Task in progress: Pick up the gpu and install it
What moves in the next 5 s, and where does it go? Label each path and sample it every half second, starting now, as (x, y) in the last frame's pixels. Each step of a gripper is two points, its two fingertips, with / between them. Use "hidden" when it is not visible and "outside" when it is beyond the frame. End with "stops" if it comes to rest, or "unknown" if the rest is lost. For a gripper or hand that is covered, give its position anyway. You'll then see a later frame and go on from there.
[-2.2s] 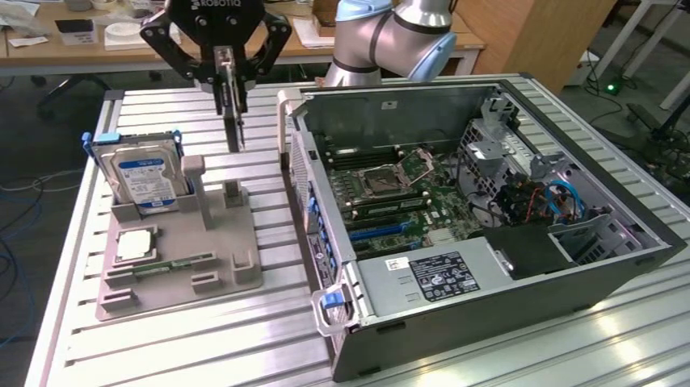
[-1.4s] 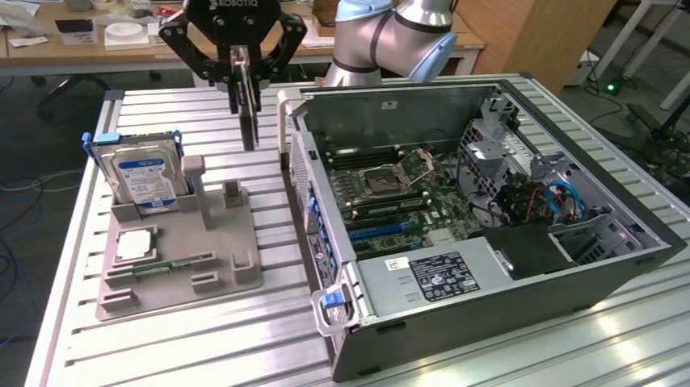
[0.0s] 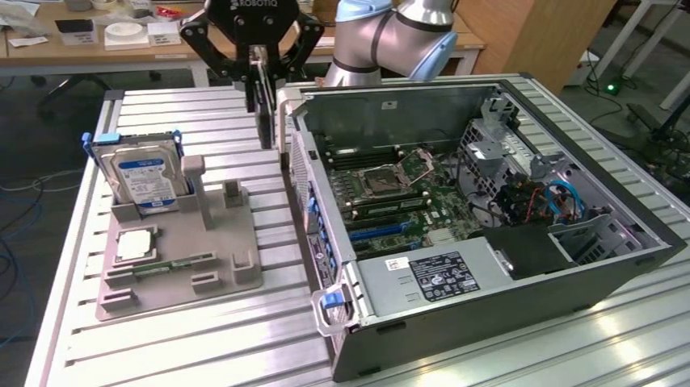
green graphics card with black fan: (263, 101) (269, 100) (276, 100) (284, 99) (291, 98) (299, 98) (308, 97) (317, 96) (329, 96) (339, 95) (348, 94)
gripper: (270, 108)/(253, 109) (275, 107)/(258, 109) (281, 107)/(265, 108) (288, 106)/(272, 108) (295, 106)/(279, 107) (302, 105)/(286, 107) (310, 105)/(294, 106) (320, 104)/(304, 105) (330, 103)/(314, 105) (338, 103)/(323, 104) (349, 102)/(334, 103)

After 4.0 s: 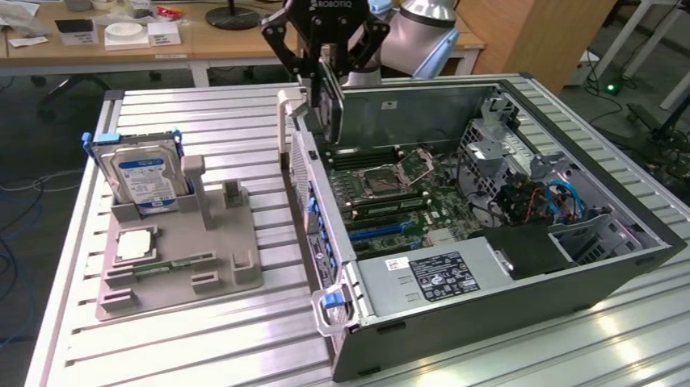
green graphics card with black fan: (329, 96) (339, 95) (348, 94) (357, 94) (366, 93) (375, 93) (383, 92) (390, 91) (397, 91) (404, 91) (412, 90)
gripper: (330, 103)/(314, 105) (338, 103)/(323, 104) (349, 102)/(334, 103) (359, 101)/(345, 102) (365, 101)/(351, 102) (373, 100)/(359, 101) (380, 100)/(366, 101) (385, 99)/(372, 100) (392, 99)/(378, 100) (399, 98)/(385, 99) (407, 98)/(393, 99)

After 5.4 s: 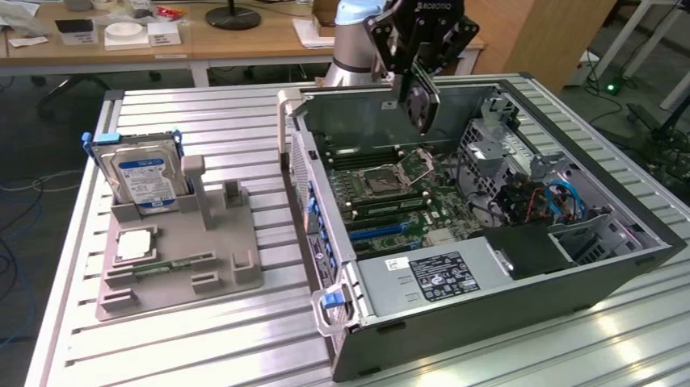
green graphics card with black fan: (418, 89) (425, 89) (433, 88) (439, 88) (446, 87) stops
gripper: (412, 98)/(399, 99) (419, 97)/(406, 98) (427, 96)/(414, 97) (434, 96)/(421, 97) (441, 95)/(429, 96) stops

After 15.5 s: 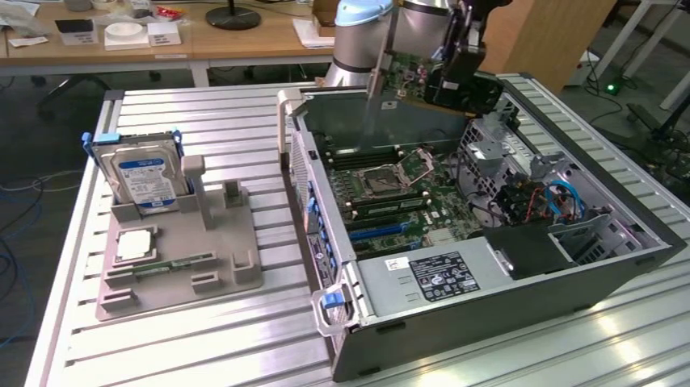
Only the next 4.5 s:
gripper: (441, 95)/(441, 102) (440, 95)/(442, 102) (440, 95)/(443, 103) (440, 95)/(444, 103) (440, 95)/(444, 104) (440, 96)/(445, 104) (442, 96)/(447, 104) (445, 97)/(451, 105) (445, 100)/(451, 108) (443, 106)/(449, 115)

